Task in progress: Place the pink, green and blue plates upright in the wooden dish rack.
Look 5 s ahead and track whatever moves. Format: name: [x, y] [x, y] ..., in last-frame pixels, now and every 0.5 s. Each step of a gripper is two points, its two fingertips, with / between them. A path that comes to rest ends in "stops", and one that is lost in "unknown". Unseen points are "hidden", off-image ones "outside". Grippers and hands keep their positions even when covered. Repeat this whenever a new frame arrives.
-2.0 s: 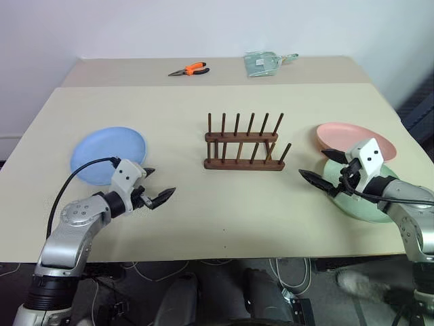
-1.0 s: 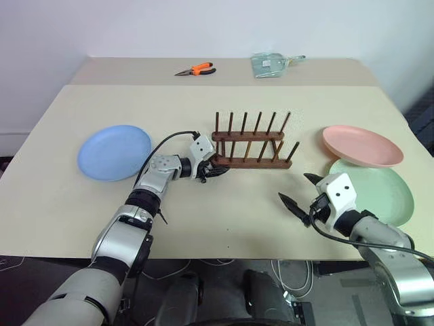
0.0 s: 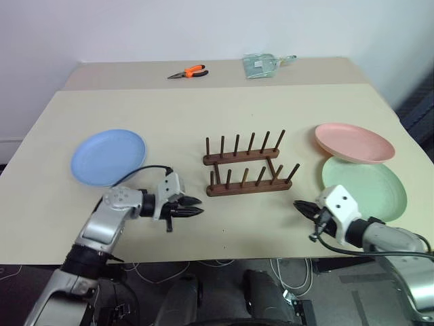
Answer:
wooden dish rack: [249, 167] [252, 147] [252, 141] [251, 141] [250, 141] [254, 141] [254, 141] [253, 140] [251, 140] [256, 141] [257, 141]
pink plate: [355, 143] [357, 146] [358, 145] [357, 143] [335, 73] [305, 88] [311, 98] [304, 113] [291, 119] [297, 121] [299, 121]
green plate: [364, 189] [366, 191] [366, 191] [366, 190] [365, 187] [370, 190] [370, 190] [368, 189] [367, 185] [379, 159] [397, 41]
left gripper: [204, 211]/[202, 202] [216, 175]/[212, 170] [226, 176]/[223, 171] [241, 192]/[238, 185] [235, 194]/[232, 187] [234, 194]/[231, 188] [234, 195]/[230, 189] [236, 197]/[233, 191] [239, 199]/[236, 193] [240, 199]/[238, 192] [239, 194]/[236, 187]
right gripper: [294, 204]/[295, 200] [283, 177]/[287, 173] [307, 166]/[312, 161] [353, 158]/[358, 151] [323, 94]/[328, 93] [297, 96]/[302, 96] [301, 99]/[307, 99] [307, 131]/[318, 128] [323, 189]/[342, 180] [348, 163]/[355, 158] [385, 27]/[400, 27]

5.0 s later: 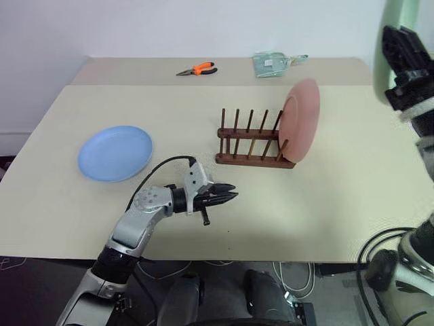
wooden dish rack: [257, 141] [250, 140] stops
pink plate: [299, 121] [290, 120] [288, 119] [287, 119] [291, 119] [291, 119] [288, 118] [291, 119] [292, 119] [290, 119] [288, 119]
green plate: [397, 41] [248, 59] [256, 93] [255, 113] [258, 118] stops
blue plate: [115, 153] [109, 156] [106, 157] [104, 158] [108, 156] [136, 129] [180, 77] [182, 76] [197, 54] [208, 82] [219, 110]
left gripper: [239, 194]/[236, 187] [203, 174]/[199, 169] [205, 175]/[201, 170] [145, 133]/[124, 134] [93, 162]/[86, 167] [106, 137]/[103, 142] [139, 66]/[136, 69] [134, 71]/[128, 74] [122, 122]/[97, 118] [150, 144]/[129, 137] [178, 165]/[160, 155]
right gripper: [385, 27]/[400, 27] [252, 28]/[257, 29] [257, 65]/[262, 65] [244, 45]/[277, 23] [199, 112]/[223, 74] [182, 140]/[197, 99] [181, 142]/[184, 108] [183, 117]/[184, 111] [186, 66]/[206, 66] [197, 64]/[217, 61] [207, 62]/[229, 57]

